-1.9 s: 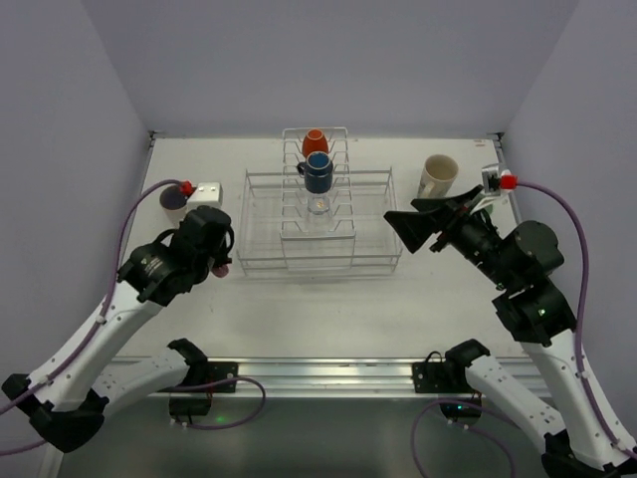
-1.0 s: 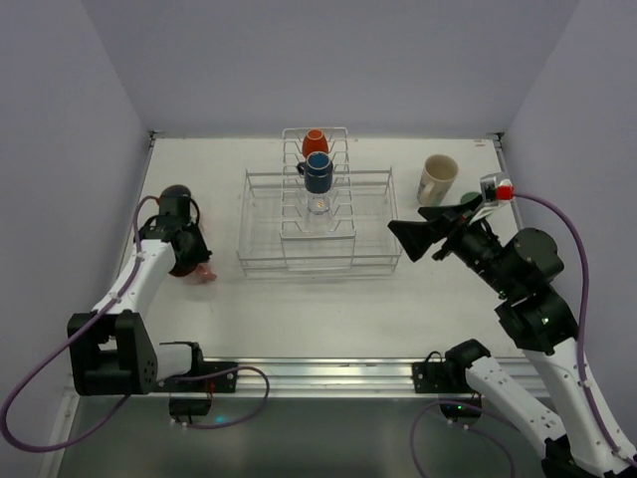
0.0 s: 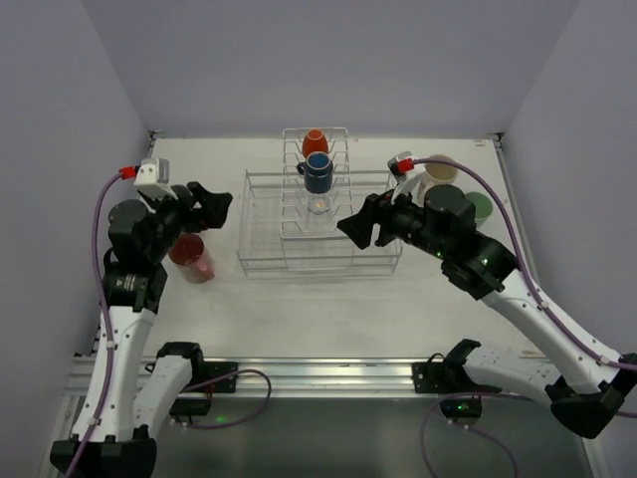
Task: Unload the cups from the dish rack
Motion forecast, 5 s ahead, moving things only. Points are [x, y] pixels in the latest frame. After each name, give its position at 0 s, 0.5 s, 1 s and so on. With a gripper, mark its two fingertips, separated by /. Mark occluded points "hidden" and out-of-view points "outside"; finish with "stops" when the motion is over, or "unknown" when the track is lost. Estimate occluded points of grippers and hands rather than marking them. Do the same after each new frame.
clear glass: [318, 207] [318, 207] hidden [323, 205] [334, 208] [328, 224] [325, 227] [297, 288] hidden hidden [289, 323]
robot's left gripper: [197, 197]/[230, 195] [238, 209]/[262, 228] [238, 209]/[262, 229] [248, 210]/[267, 228] [290, 228]/[293, 245] [319, 242]/[322, 252] [329, 242]/[329, 242] [300, 299]/[301, 299] [292, 335]/[292, 335] [285, 324]/[299, 338] [288, 287]/[316, 306]
robot's right gripper: [341, 223]/[361, 212] [318, 208]/[340, 192] [305, 218]/[325, 202] [315, 206]/[331, 195] [328, 226]/[336, 220] [332, 230]/[334, 225] [336, 238]/[340, 230] [385, 253]/[405, 242] [384, 260]/[410, 252] [381, 258]/[407, 249] [365, 217]/[388, 209]

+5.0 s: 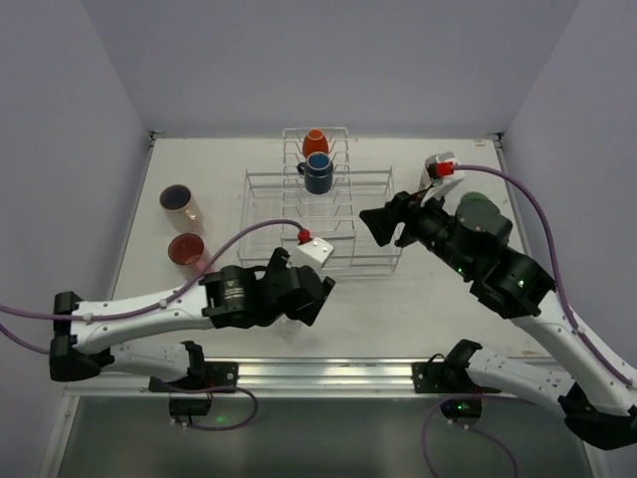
dark blue mug: [317, 172] [317, 172] [317, 172] [319, 173] [346, 185] [355, 195] [363, 204] [361, 209] [376, 263] hidden hidden
robot's left gripper: [287, 282]/[316, 301] [214, 243]/[248, 250] [214, 245]/[250, 251] [226, 242]/[262, 251] [304, 233]/[334, 251] [348, 214]/[371, 230] [363, 218]/[367, 222] [367, 224]/[368, 225] [367, 287]/[368, 289] [342, 320]/[343, 321] [341, 331]/[342, 333]
robot's right gripper: [362, 213]/[385, 205] [316, 171]/[347, 149] [305, 175]/[327, 150] [309, 176]/[325, 158] [341, 184]/[362, 172] [371, 216]/[381, 210] [368, 207]/[370, 203] [365, 218]/[368, 215] [438, 228]/[461, 230] [459, 234]/[486, 240] [456, 236]/[484, 242]

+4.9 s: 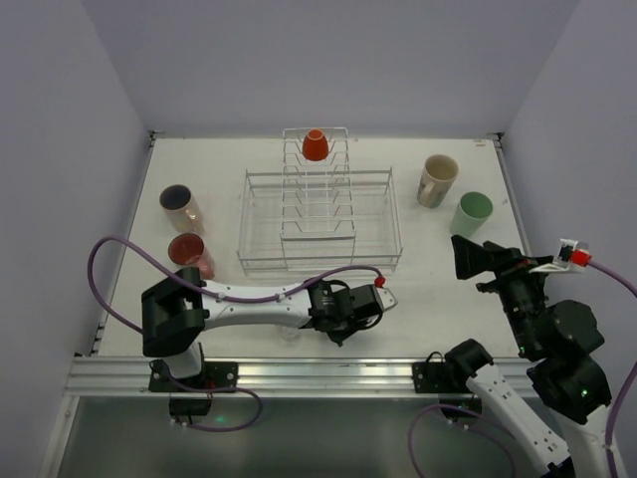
small orange cup: [315, 144] [315, 144] [315, 144] [315, 144] [315, 144] [315, 144] [318, 139] [324, 131] [340, 145] [382, 204] [387, 215]
robot's left gripper: [341, 331]/[342, 333] [334, 316]/[345, 333] [322, 244]/[352, 269] [226, 218]/[266, 231] [202, 229]/[242, 238] [202, 229]/[244, 237] [205, 228]/[246, 236] [210, 226]/[251, 235] [258, 220]/[291, 235] [354, 234]/[368, 254] [379, 231]/[396, 254]
robot's right gripper: [457, 235]/[485, 241] [448, 236]/[477, 240] [417, 215]/[443, 213] [359, 158]/[370, 154] [306, 130]/[329, 104] [302, 151]/[320, 123] [304, 157]/[317, 136] [307, 150]/[321, 132] [323, 154]/[341, 142] [370, 204]/[369, 205] [380, 207]/[374, 211]

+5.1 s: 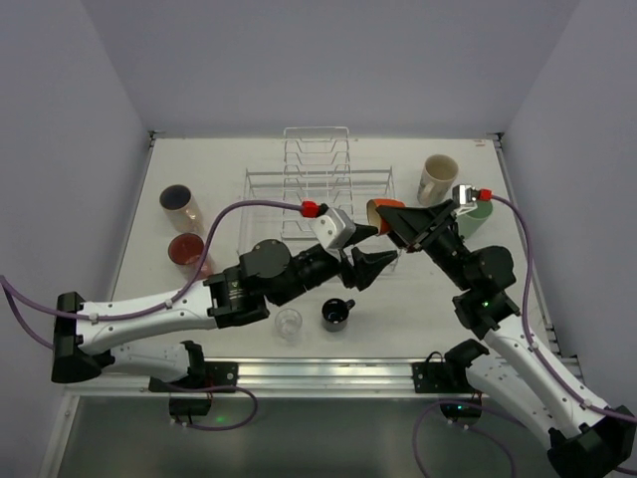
small orange cup: [386, 215] [383, 218] [378, 221] [373, 219] hidden hidden hidden hidden hidden hidden [402, 305]
robot's left gripper: [379, 230]/[396, 253] [378, 221]/[398, 244] [393, 230]/[396, 234] [385, 226]/[388, 230] [406, 255]/[408, 259] [411, 313]/[412, 317] [408, 322]/[409, 325] [407, 321]/[409, 325] [408, 310]/[413, 321] [401, 273]/[420, 306] [252, 182]/[299, 204]
robot's right gripper: [379, 208]/[373, 212] [378, 212]/[371, 216] [376, 218]/[366, 221] [385, 220]/[378, 224] [503, 202]/[518, 208] [530, 209]/[556, 219] [515, 213]/[542, 224] [507, 215]/[535, 224] [502, 216]/[530, 224] [520, 220]/[546, 225] [556, 235]/[579, 234]

